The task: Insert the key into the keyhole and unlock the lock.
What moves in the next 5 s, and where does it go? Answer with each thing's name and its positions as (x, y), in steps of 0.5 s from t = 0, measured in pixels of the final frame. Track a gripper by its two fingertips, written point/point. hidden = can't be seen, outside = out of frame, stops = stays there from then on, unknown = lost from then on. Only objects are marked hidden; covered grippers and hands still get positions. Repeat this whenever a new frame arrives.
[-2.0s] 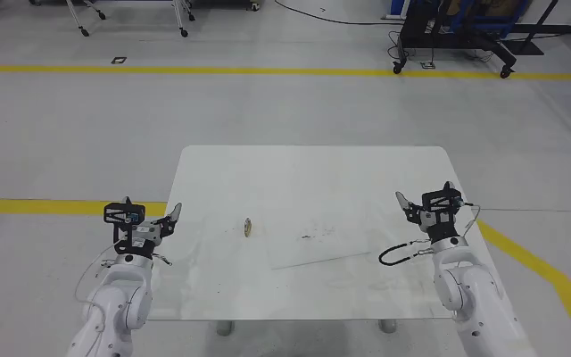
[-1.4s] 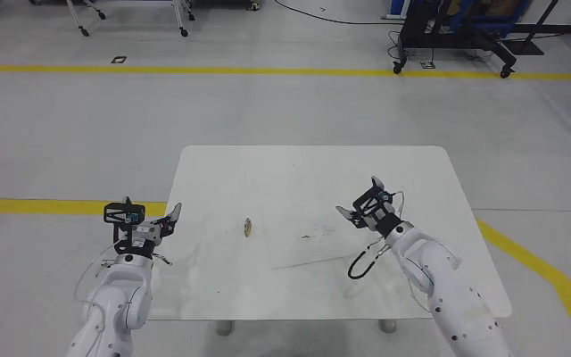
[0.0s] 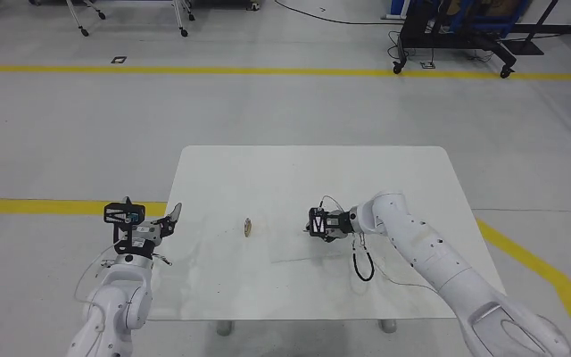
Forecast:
small silver key: (306, 231) (312, 216) (319, 200) (319, 200) (319, 200) (313, 203) (309, 204) (309, 202) (309, 201) (307, 204) (305, 207)
robot's left gripper: (128, 199)/(185, 205) (128, 199)/(185, 205) (127, 199)/(185, 205) (176, 187)/(225, 206) (257, 182)/(276, 213) (270, 188)/(273, 209) (282, 194)/(287, 216) (293, 201)/(299, 224) (301, 205)/(305, 217) (303, 206)/(306, 216) (304, 209)/(307, 215)
robot's right gripper: (308, 232)/(308, 231) (317, 216)/(317, 216) (321, 200)/(321, 200) (321, 200)/(321, 200) (321, 200)/(321, 200) (315, 204)/(315, 204) (312, 200)/(312, 200) (313, 200)/(313, 200) (313, 200)/(313, 200) (310, 202)/(310, 202) (308, 209)/(308, 208)

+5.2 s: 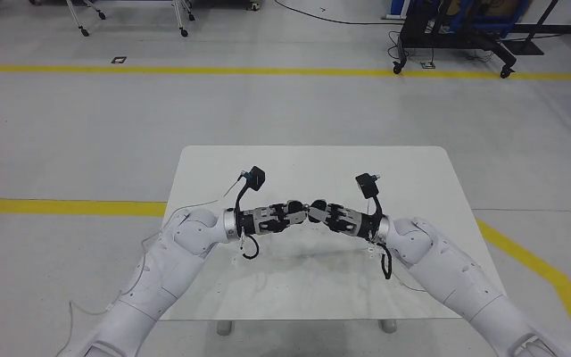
small silver key: (304, 208) (302, 206) (302, 215) (302, 225) (302, 231) (302, 229) (302, 221) (300, 212) stops
robot's left gripper: (306, 211)/(307, 215) (303, 211)/(304, 211) (299, 225)/(299, 225) (301, 233)/(301, 233) (302, 235)/(302, 235) (302, 234)/(302, 234) (289, 209)/(296, 225) (294, 206)/(298, 225) (300, 212)/(300, 213) stops
robot's right gripper: (307, 209)/(307, 209) (310, 215)/(309, 203) (316, 231)/(318, 200) (307, 231)/(309, 220) (303, 234)/(305, 223) (303, 231)/(303, 231) (312, 212)/(312, 212) (304, 212)/(304, 212) stops

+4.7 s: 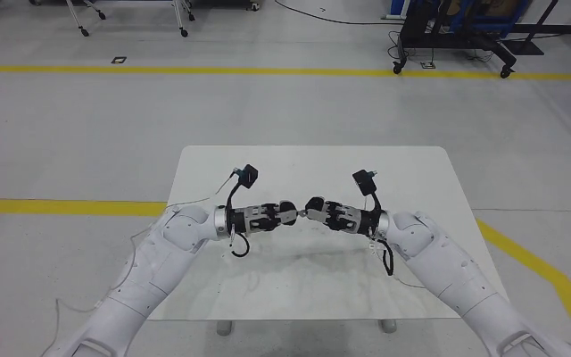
small silver key: (299, 213) (300, 214) (301, 212) (338, 190) (347, 185) stops
brass padlock: (248, 228) (248, 228) (248, 228) (248, 228) (248, 228) (249, 227) (250, 227) (251, 227) (259, 200) (276, 184) (280, 181)
robot's left gripper: (298, 213)/(298, 214) (299, 215)/(299, 215) (298, 214)/(298, 214) (270, 190)/(281, 215) (228, 209)/(261, 239) (233, 216)/(263, 237) (249, 222)/(255, 225) (248, 223)/(249, 223) (258, 200)/(259, 200) (278, 178)/(278, 178) (278, 178)/(278, 178)
robot's right gripper: (307, 213)/(306, 206) (302, 215)/(301, 210) (300, 212)/(300, 212) (344, 187)/(344, 187) (349, 185)/(349, 185) stops

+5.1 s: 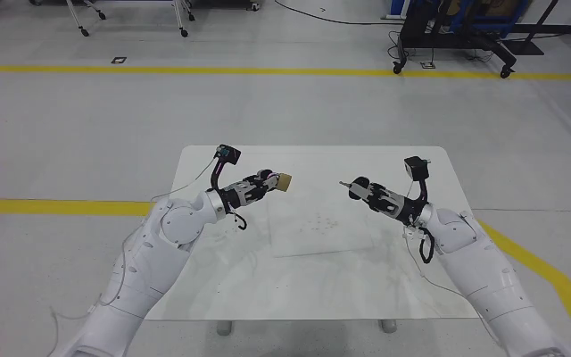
small silver key: (346, 185) (337, 171) (315, 164) (305, 152) (297, 160) (299, 165) (301, 167) (314, 165) (312, 165) stops
brass padlock: (280, 181) (289, 182) (288, 181) (291, 182) (282, 181) (273, 178) (265, 167) (279, 155) (285, 143) (294, 147) (299, 150)
robot's left gripper: (278, 178)/(278, 178) (284, 178)/(285, 178) (284, 176)/(284, 175) (288, 178)/(288, 178) (284, 172)/(283, 172) (277, 167)/(277, 167) (276, 165)/(276, 165) (286, 140)/(286, 140) (289, 130)/(288, 130) (298, 137)/(298, 136) (301, 139)/(301, 138)
robot's right gripper: (349, 185)/(349, 185) (341, 173)/(341, 172) (321, 163)/(321, 163) (311, 148)/(311, 148) (299, 161)/(299, 161) (299, 168)/(299, 168) (305, 167)/(305, 167) (321, 163)/(321, 163) (316, 166)/(316, 166) (313, 166)/(313, 166) (312, 165)/(312, 165)

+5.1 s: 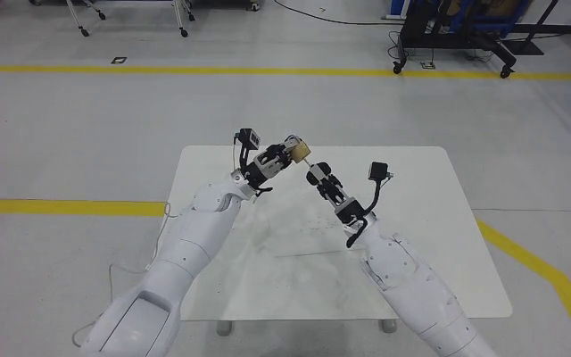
brass padlock: (299, 150) (298, 151) (297, 151) (297, 154) (300, 159) (300, 161) stops
robot's left gripper: (301, 139)/(301, 138) (302, 141)/(302, 141) (301, 140)/(301, 140) (298, 143)/(298, 143) (302, 151)/(302, 150) (304, 154)/(304, 154) stops

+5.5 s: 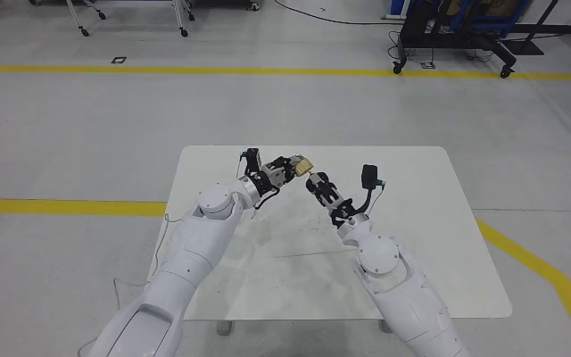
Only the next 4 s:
robot's right gripper: (311, 173)/(311, 173) (308, 173)/(308, 174) (307, 173)/(307, 173) (306, 168)/(310, 176) (311, 174)/(312, 175) (307, 171)/(308, 174) (310, 162)/(315, 189) (316, 164)/(307, 184) (306, 172)/(306, 172)

